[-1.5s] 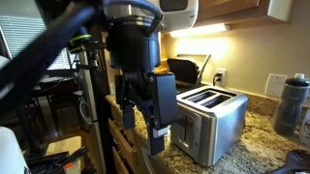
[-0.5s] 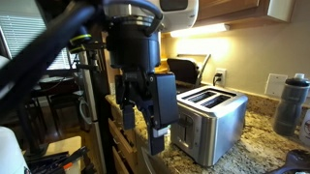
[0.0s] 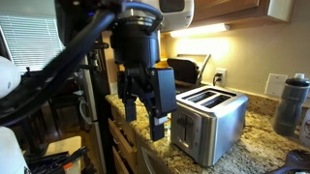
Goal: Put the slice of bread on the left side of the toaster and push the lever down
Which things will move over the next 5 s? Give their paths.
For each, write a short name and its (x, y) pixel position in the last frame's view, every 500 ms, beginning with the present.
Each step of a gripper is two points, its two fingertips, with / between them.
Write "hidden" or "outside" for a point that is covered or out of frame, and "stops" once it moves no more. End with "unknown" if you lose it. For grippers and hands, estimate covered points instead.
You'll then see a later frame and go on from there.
gripper: (157, 137)/(132, 121) (154, 115)/(135, 106) (146, 99)/(135, 94) (143, 91)/(134, 87) (145, 88)/(136, 85) (145, 88)/(136, 85) (148, 92)/(138, 88) (155, 97)/(145, 92) (158, 97)/(148, 93) (155, 100)/(146, 95) (154, 104)/(145, 98)

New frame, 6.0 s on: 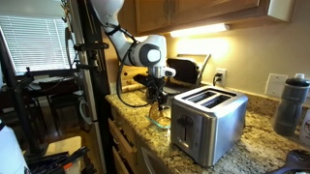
slice of bread: (156, 112) (156, 113) (157, 111) (159, 105) (168, 94) (182, 83) (194, 75) (198, 75) (196, 82) (194, 88) (197, 90)
gripper: (160, 109)/(155, 106) (162, 108)/(160, 107) (162, 108)/(160, 107) (165, 100)/(163, 99) (174, 89)/(172, 88) (188, 77)/(186, 76) (202, 66)/(199, 66) (206, 68)/(203, 68) (200, 77)/(197, 77) (200, 82)/(196, 82) (204, 87)/(198, 86)

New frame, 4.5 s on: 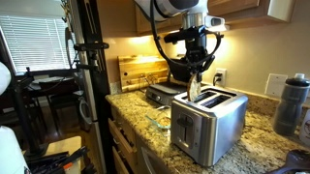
gripper: (199, 82)/(196, 81) (204, 86)/(198, 86) (209, 89)/(193, 87) (207, 85)/(187, 82) (204, 73)/(184, 71) (197, 69)/(178, 67) (188, 73)/(170, 70) (187, 74)/(169, 71) (186, 80)/(168, 76) (180, 93)/(163, 86) (175, 109)/(159, 98)

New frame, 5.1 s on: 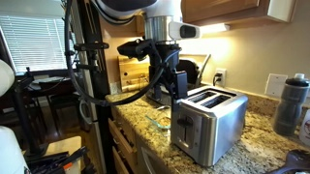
black toaster lever: (184, 122) (184, 122) (184, 122) (184, 122) (184, 122) (183, 123) (183, 125) (183, 128) (183, 133) (183, 137) hidden
gripper: (175, 110)/(159, 99) (178, 119)/(162, 108) (179, 122)/(171, 116) (178, 122)/(178, 122) (186, 121)/(185, 120) (186, 121)/(185, 120) (180, 127)/(179, 126) (180, 128)/(180, 128) (180, 128)/(180, 128) (179, 134)/(178, 133) (179, 134)/(178, 134)

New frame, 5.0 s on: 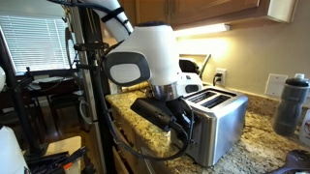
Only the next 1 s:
gripper: (179, 134)/(178, 134) (179, 135)/(179, 135) (179, 127)/(179, 127)

